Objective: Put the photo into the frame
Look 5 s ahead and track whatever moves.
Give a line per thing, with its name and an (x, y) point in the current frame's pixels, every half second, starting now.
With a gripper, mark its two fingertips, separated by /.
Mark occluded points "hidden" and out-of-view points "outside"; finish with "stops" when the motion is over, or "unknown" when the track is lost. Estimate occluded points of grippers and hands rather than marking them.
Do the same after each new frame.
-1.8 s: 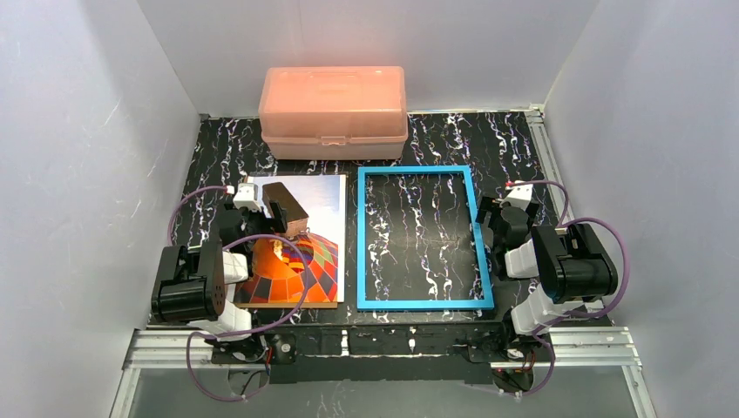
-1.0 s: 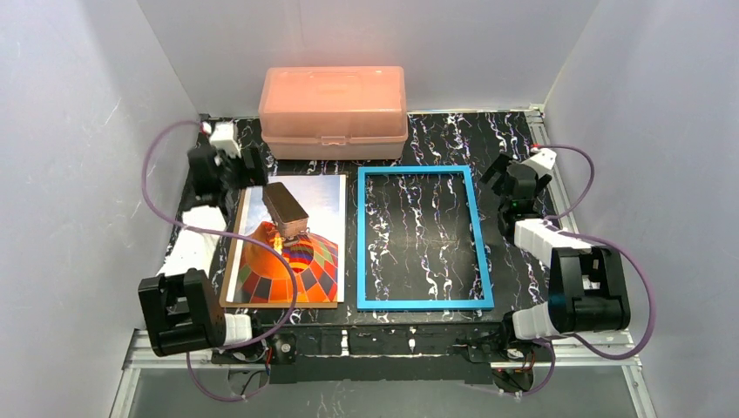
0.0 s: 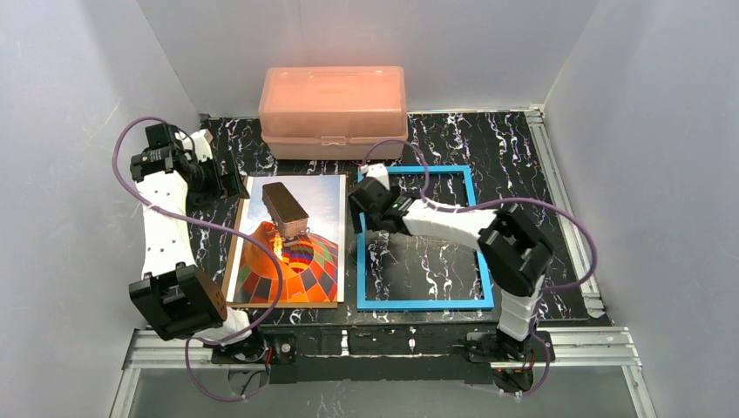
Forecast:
blue and wood picture frame: (420, 236) (420, 231) (420, 226) (404, 220) (379, 205) (346, 184) (322, 163) (320, 166) (337, 193) (366, 214) (385, 223)
robot's left gripper: (215, 206)/(248, 195) (218, 214)/(250, 202) (219, 217)/(252, 205) (220, 222)/(253, 215) (245, 223)/(272, 215) (275, 220)/(300, 214) (302, 224)/(324, 220) (314, 219)/(323, 216) (297, 226)/(303, 225) (290, 230)/(300, 230) (286, 230)/(301, 232)
robot's right gripper: (362, 222)/(390, 216) (358, 230)/(382, 225) (361, 237)/(370, 235) (355, 229)/(360, 228) (327, 198)/(332, 199) (320, 148)/(323, 152) (315, 121)/(315, 126) (320, 122)/(319, 127) (362, 132)/(365, 144) (398, 179)/(402, 183) (418, 188)/(422, 191)

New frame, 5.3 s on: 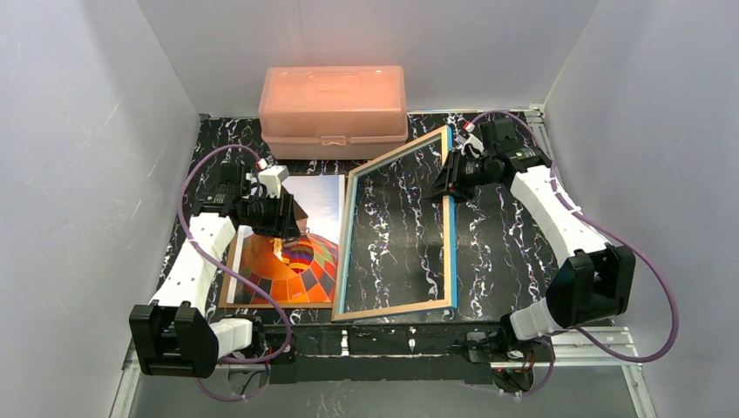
blue and wood picture frame: (397, 230) (404, 230) (405, 232) (410, 235) stops
robot's left gripper: (285, 231)/(300, 233) (282, 231)/(297, 234) (260, 248)/(272, 254) (248, 234)/(259, 240) (248, 234)/(259, 240) (228, 228)/(243, 231) (207, 229)/(229, 227) (216, 242)/(236, 238) (227, 247)/(251, 239) (228, 245)/(246, 239) (227, 245)/(243, 240)
robot's right gripper: (424, 196)/(429, 199) (436, 198)/(442, 200) (444, 209)/(450, 210) (458, 218)/(466, 219) (465, 217)/(475, 217) (453, 213)/(475, 212) (347, 210)/(370, 206) (325, 223)/(348, 219) (325, 218)/(348, 216) (318, 211)/(340, 214) (318, 210)/(338, 215)

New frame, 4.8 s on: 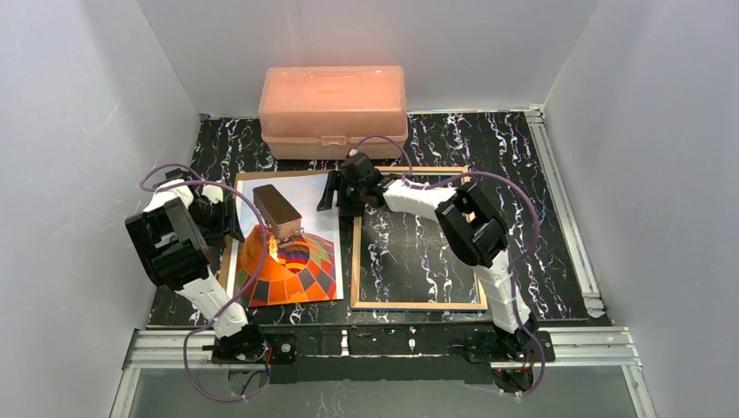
hot-air balloon photo: (286, 239) (285, 236) (278, 232) (274, 230) (274, 228) (274, 228) (277, 233) (282, 238) stops
clear plastic sheet: (286, 239) (285, 236) (278, 232) (274, 230) (275, 227) (277, 225) (313, 224) (358, 224) (391, 227) (406, 230) (410, 232)
robot's left gripper: (227, 245)/(244, 240) (227, 245)/(243, 240) (227, 245)/(242, 241) (225, 246)/(241, 242) (220, 245)/(236, 243) (218, 245)/(234, 243) (218, 245)/(234, 244) (219, 247)/(235, 245) (223, 236)/(241, 235) (273, 215)/(291, 220) (302, 224)/(319, 230)
robot's right gripper: (318, 209)/(338, 214) (316, 205)/(335, 210) (297, 205)/(308, 210) (300, 205)/(305, 209) (308, 206)/(308, 206) (312, 203)/(313, 204) (326, 203)/(326, 203) (382, 185)/(382, 185) (433, 202)/(433, 202) (448, 214)/(448, 214) (454, 214)/(454, 214)

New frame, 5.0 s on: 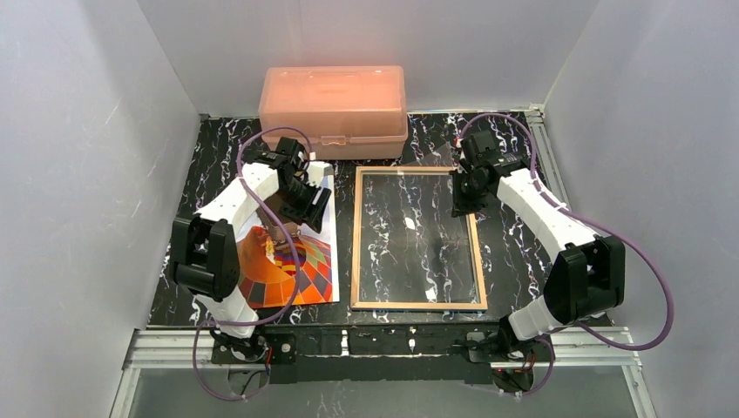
robot's left gripper: (303, 224)/(320, 230) (315, 228)/(333, 234) (327, 232)/(343, 238) (331, 235)/(346, 241) (331, 237)/(346, 242) (341, 242)/(348, 245) stops

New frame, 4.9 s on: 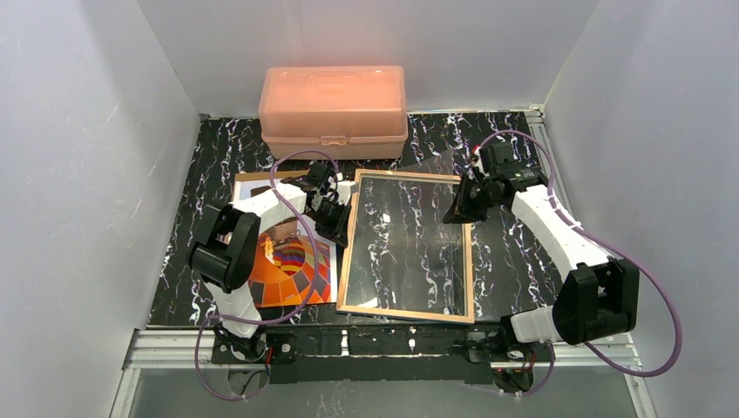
robot's right gripper: (444, 221)/(444, 221) (443, 220)/(443, 220) (445, 224)/(445, 224) (443, 220)/(443, 220) (445, 224)/(445, 224) (445, 222)/(445, 222) (441, 214)/(441, 214) (441, 217)/(441, 217) (447, 229)/(451, 232) (442, 232)/(459, 239) (441, 234)/(463, 239)

